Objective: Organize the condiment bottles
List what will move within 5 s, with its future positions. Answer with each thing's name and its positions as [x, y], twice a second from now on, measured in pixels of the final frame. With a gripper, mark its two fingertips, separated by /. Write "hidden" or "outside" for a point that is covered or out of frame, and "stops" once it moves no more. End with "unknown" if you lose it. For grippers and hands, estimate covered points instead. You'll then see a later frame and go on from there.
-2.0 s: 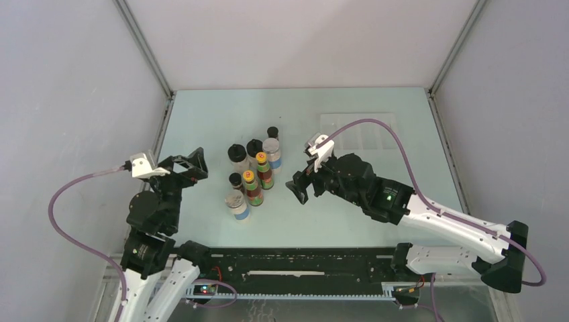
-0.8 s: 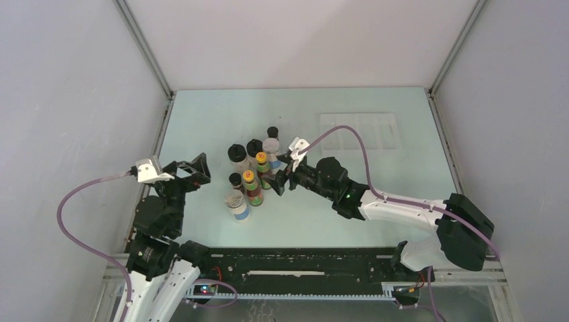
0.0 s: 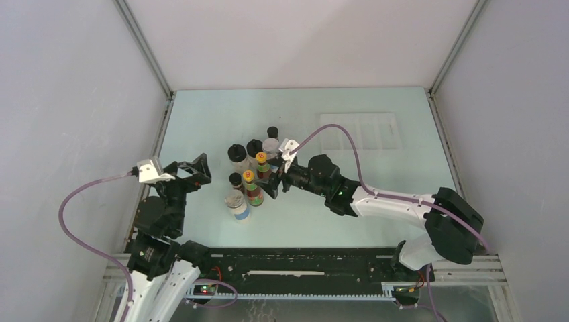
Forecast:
robot's right gripper: [254, 182]/[266, 162] [254, 175]/[266, 156] [256, 169]/[268, 151] [256, 164]/[267, 148] [252, 161]/[263, 146] [252, 162]/[263, 148] [252, 161]/[261, 149] [252, 159]/[258, 149] stops

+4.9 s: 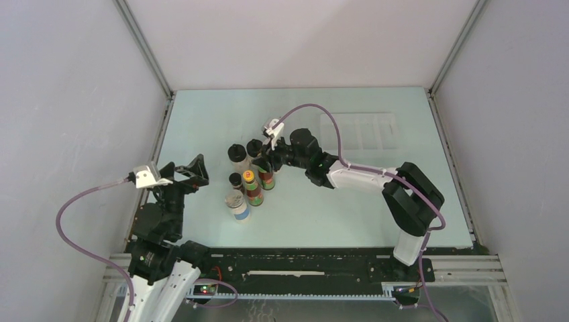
red sauce bottle with yellow cap: [266, 173] [268, 174] [272, 176] [285, 173] [308, 160] [330, 146] [359, 132] [379, 116] [389, 104] [389, 107] [389, 110]
robot's right gripper: [252, 161]/[257, 154] [255, 161]/[260, 153] [259, 162]/[264, 155] [267, 161]/[273, 154] [281, 152]/[288, 145] [316, 126]/[325, 121] [354, 105]/[364, 103] [377, 90]/[387, 89] [390, 77]/[400, 77] [391, 80]/[400, 80] [388, 84]/[397, 85]

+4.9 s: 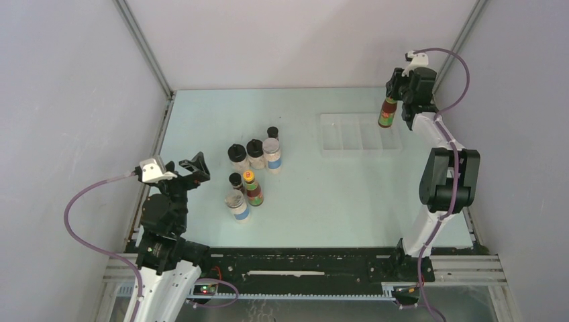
robot's right gripper: [389, 83]/[398, 84] [388, 84]/[397, 84] [387, 92]/[396, 92] [388, 93]/[397, 94] [386, 95]/[398, 96] [381, 93]/[403, 95] [368, 77]/[393, 76] [296, 146]/[313, 129] [269, 204]/[275, 177] [260, 210]/[265, 184] [258, 193]/[263, 169]

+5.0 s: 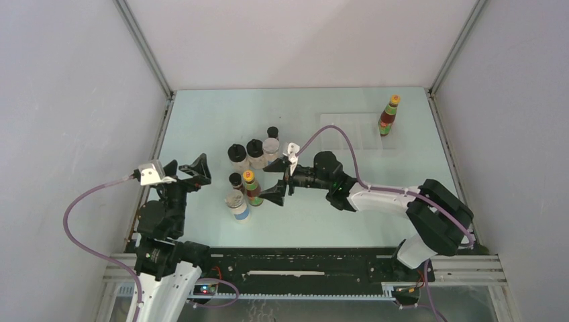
red sauce bottle with yellow cap: [253, 189] [253, 189] [253, 189] [253, 189] [253, 189] [257, 189] [265, 181] [299, 153] [348, 131] [375, 127] [390, 126]
robot's right gripper: [257, 193]/[263, 170] [251, 191]/[257, 169] [247, 187]/[252, 165] [244, 185]/[248, 167] [244, 178]/[245, 171] [243, 181]/[245, 172] [253, 175]/[256, 166] [278, 141]/[284, 132] [350, 117]/[360, 113] [383, 107]/[394, 107] [395, 107]/[406, 107]

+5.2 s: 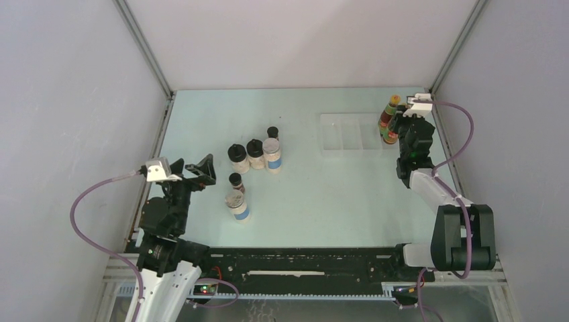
robot's right gripper: [398, 108]/[408, 109] [398, 112]/[408, 112] [393, 115]/[403, 115] [390, 115]/[399, 115] [387, 115]/[399, 116] [390, 107]/[410, 111] [381, 85]/[406, 90] [325, 110]/[350, 101] [284, 150]/[302, 134] [268, 160]/[283, 143] [263, 164]/[278, 145]

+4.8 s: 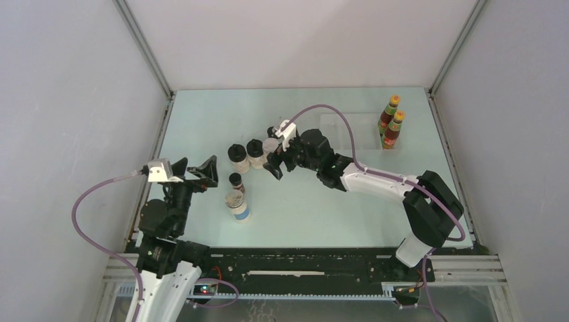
white shaker jar with blue label: [273, 156] [273, 156] [273, 156] [273, 156] [273, 156] [274, 157] [274, 159] [277, 152] [292, 139] [325, 123] [353, 111]
robot's right gripper: [264, 165]/[279, 146] [265, 161]/[281, 143] [263, 155]/[279, 137] [262, 152]/[278, 135] [263, 152]/[276, 138] [264, 151]/[274, 140] [263, 155]/[273, 144] [265, 147]/[276, 135] [278, 133]/[291, 122] [316, 115]/[332, 107] [350, 100]/[367, 97]

